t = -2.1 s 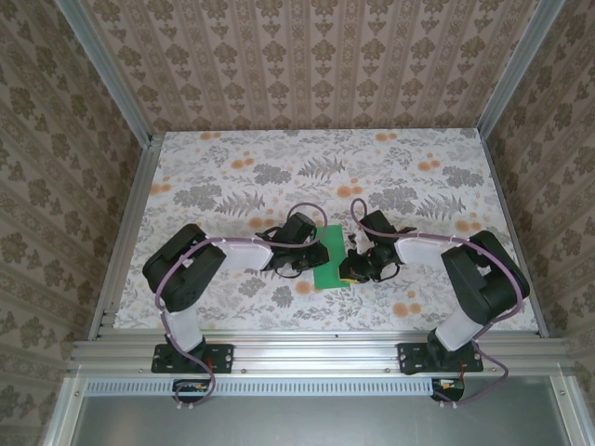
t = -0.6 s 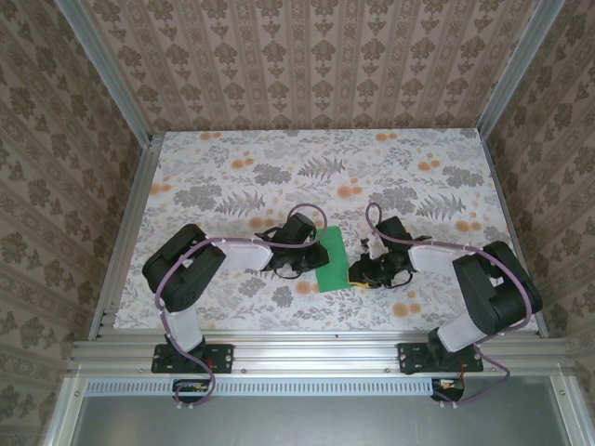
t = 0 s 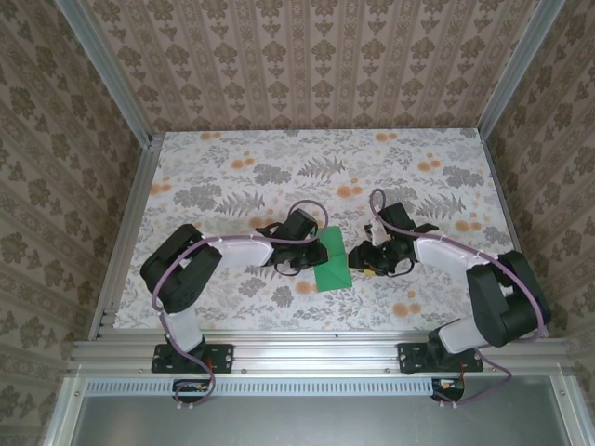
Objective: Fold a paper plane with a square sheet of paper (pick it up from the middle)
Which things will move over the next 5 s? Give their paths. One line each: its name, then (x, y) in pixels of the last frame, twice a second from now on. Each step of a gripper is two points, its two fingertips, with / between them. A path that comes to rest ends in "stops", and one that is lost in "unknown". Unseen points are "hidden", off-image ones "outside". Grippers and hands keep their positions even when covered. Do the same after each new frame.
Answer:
green sheet of paper: (332, 259) (332, 259) (333, 258) (334, 257) (335, 256) (346, 253) (383, 246) (367, 255) (352, 263) (344, 266) (341, 265)
robot's left gripper: (320, 260)/(325, 259) (318, 262)/(323, 261) (319, 261)/(324, 260) (320, 261)/(324, 260) (320, 261)/(324, 260) (310, 246)/(317, 244) (262, 246)/(272, 242) (244, 248)/(255, 243) (253, 254)/(265, 249) (280, 258)/(292, 255) (286, 258)/(298, 255)
robot's right gripper: (349, 266)/(359, 270) (343, 264)/(354, 268) (342, 265)/(349, 268) (339, 263)/(347, 266) (339, 263)/(343, 265) (350, 259)/(350, 259) (388, 246)/(388, 246) (342, 272)/(348, 269) (330, 266)/(340, 266) (333, 285)/(335, 285) (320, 278)/(323, 279)

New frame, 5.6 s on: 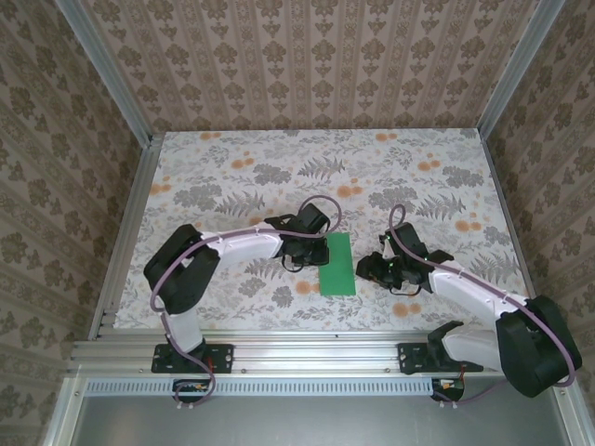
robot's left gripper: (320, 260)/(324, 259) (319, 264)/(322, 263) (318, 266)/(320, 266) (318, 266)/(320, 266) (318, 266)/(320, 266) (318, 266)/(320, 266) (318, 266)/(321, 266) (317, 266)/(322, 267) (330, 274)/(348, 287) (335, 280)/(353, 299) (335, 280)/(343, 288)
robot's right gripper: (357, 273)/(366, 277) (351, 279)/(361, 284) (349, 281)/(359, 286) (344, 278)/(353, 283) (341, 275)/(351, 281) (342, 266)/(352, 272) (346, 263)/(352, 266) (346, 265)/(348, 266) stops

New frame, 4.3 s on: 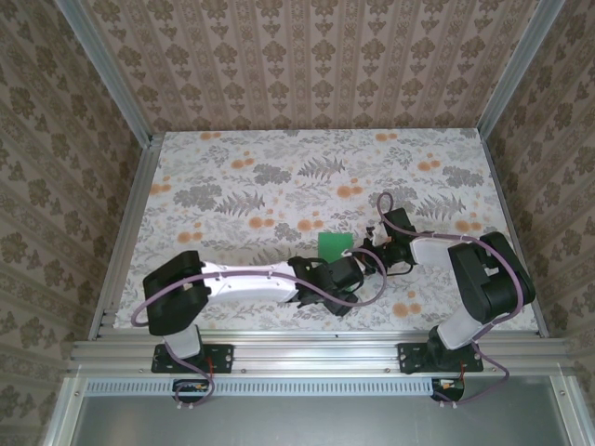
robot's left gripper: (328, 282)/(346, 300) (334, 279)/(347, 294) (339, 281)/(340, 281) (335, 285)/(335, 285) (336, 284)/(336, 285) (333, 282)/(333, 282) (324, 273)/(324, 273) stops
robot's right gripper: (346, 266)/(347, 266) (346, 266)/(347, 267) (347, 267)/(348, 268) (352, 258)/(358, 263) (338, 246)/(340, 247) (336, 252)/(339, 253) stops

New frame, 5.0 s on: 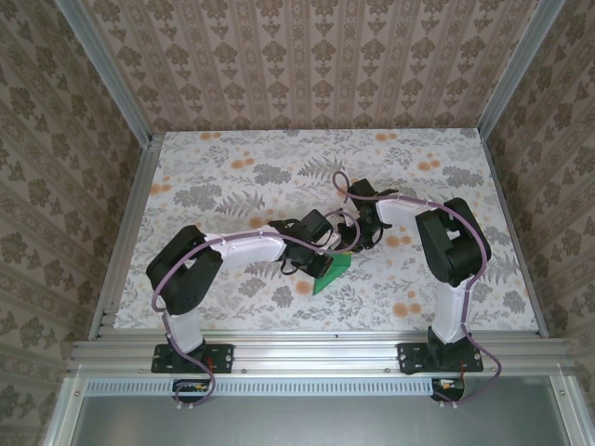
robot's right gripper: (336, 253)/(338, 253) (336, 253)/(338, 253) (335, 252)/(337, 253) (338, 248)/(341, 249) (342, 249)/(344, 250) (342, 250)/(344, 250) (342, 250)/(344, 250) (347, 244)/(351, 245) (339, 265)/(342, 266) (339, 262)/(342, 263) (341, 238)/(343, 238)

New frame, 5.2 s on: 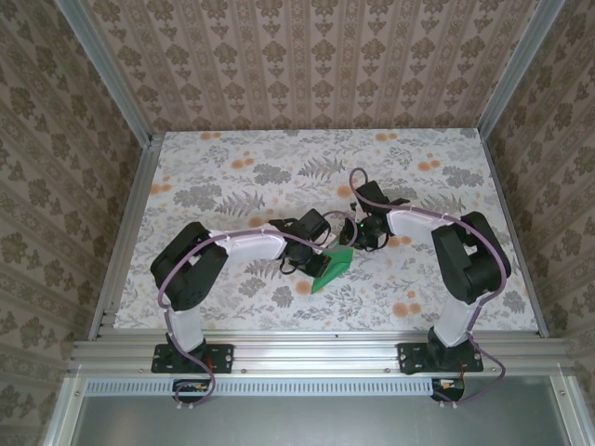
robot's right gripper: (342, 243)/(344, 244) (343, 248)/(344, 248) (343, 248)/(344, 248) (342, 248)/(344, 248) (342, 248)/(344, 248) (352, 236)/(355, 238) (350, 264)/(351, 265) (337, 268)/(339, 269) (338, 268)/(340, 269) (340, 270)/(342, 272) (341, 263)/(344, 265)

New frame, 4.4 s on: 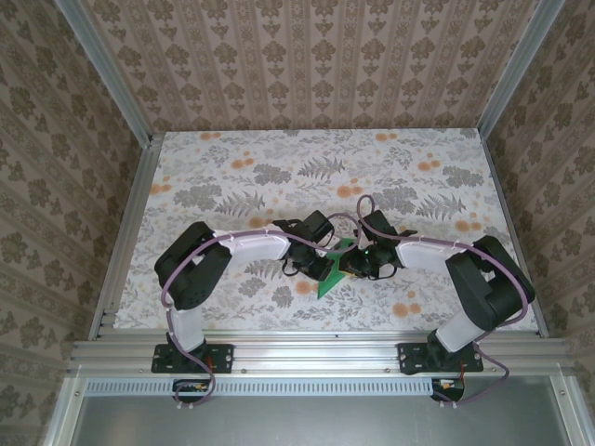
robot's right gripper: (339, 270)/(342, 271) (340, 266)/(343, 268) (344, 266)/(346, 267) (347, 263)/(349, 264) (347, 266)/(349, 266) (343, 264)/(345, 265) (337, 275)/(339, 276) (335, 272)/(336, 273) (330, 279)/(331, 280) (331, 277)/(332, 278) (328, 286)/(329, 287)

